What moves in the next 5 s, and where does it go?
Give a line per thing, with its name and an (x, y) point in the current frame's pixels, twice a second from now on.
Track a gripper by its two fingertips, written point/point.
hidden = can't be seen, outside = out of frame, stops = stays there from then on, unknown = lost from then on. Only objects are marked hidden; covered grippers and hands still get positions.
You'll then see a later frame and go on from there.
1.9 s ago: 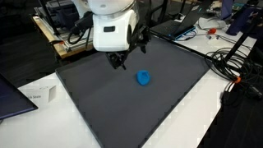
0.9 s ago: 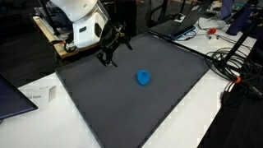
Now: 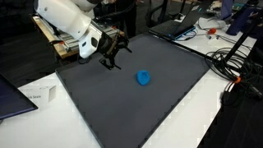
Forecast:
gripper: (120, 68)/(130, 53) (122, 72)/(132, 59) (124, 73)/(134, 60) (128, 71)/(139, 61) (133, 68)/(144, 59) (135, 67)/(147, 60) (135, 67)/(147, 61) (139, 63)/(152, 57) (143, 62)/(156, 56) (144, 66)/(156, 60) (147, 70)/(159, 64)

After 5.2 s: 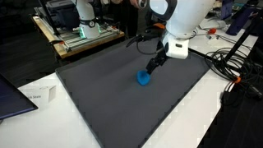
blue clay lump: (143, 77) (143, 77) (143, 77) (143, 77) (143, 77) (142, 76) (142, 74) (141, 73) (144, 67) (149, 53) (152, 31)
gripper: (149, 73)/(159, 65) (148, 80)/(157, 70) (147, 82)/(154, 71) (145, 83)/(151, 72) (144, 86)/(148, 74) (142, 84)/(145, 71) (141, 82)/(143, 70) (141, 77)/(142, 71) (143, 70)/(143, 69) (149, 53)/(149, 53) (151, 30)/(151, 30)

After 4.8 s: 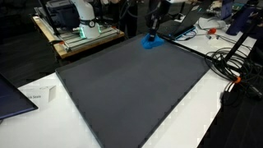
blue clay lump: (152, 42) (153, 15) (151, 7) (149, 0) (142, 0) (136, 2) (138, 34) (139, 64) (139, 63) stops
gripper: (151, 40)/(151, 40) (152, 14)/(152, 13) outside outside outside outside outside outside outside (145, 1)/(155, 4) (147, 24)/(156, 23)

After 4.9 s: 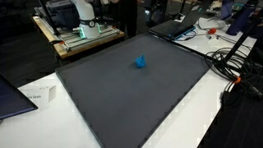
gripper: (147, 21)/(156, 21) (150, 36)/(158, 34) (157, 45)/(164, 42) (156, 48)/(162, 45) (155, 53)/(161, 51) (155, 56)/(160, 54) (158, 56)/(162, 55) (161, 57)/(164, 57) (157, 54)/(162, 55) (155, 51)/(160, 52) (148, 47)/(152, 52)

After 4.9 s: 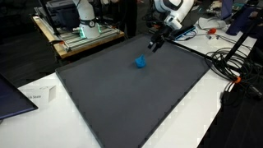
gripper: (150, 48)/(154, 52) (145, 44)/(149, 49) (142, 43)/(147, 47) (140, 45)/(146, 46) (137, 46)/(143, 44) (135, 47)/(141, 43) (133, 49)/(140, 43) (135, 47)/(141, 39) (132, 47)/(138, 38) (129, 48)/(135, 39) (127, 51)/(133, 41)

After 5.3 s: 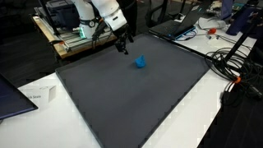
gripper: (127, 54)/(132, 43) (125, 58)/(128, 46) (122, 57)/(124, 46) (124, 55)/(124, 43) (130, 55)/(130, 42) (133, 61)/(135, 48) (134, 64)/(138, 51) (136, 62)/(143, 52) (138, 57)/(146, 49) (138, 55)/(146, 49) (137, 55)/(144, 50)

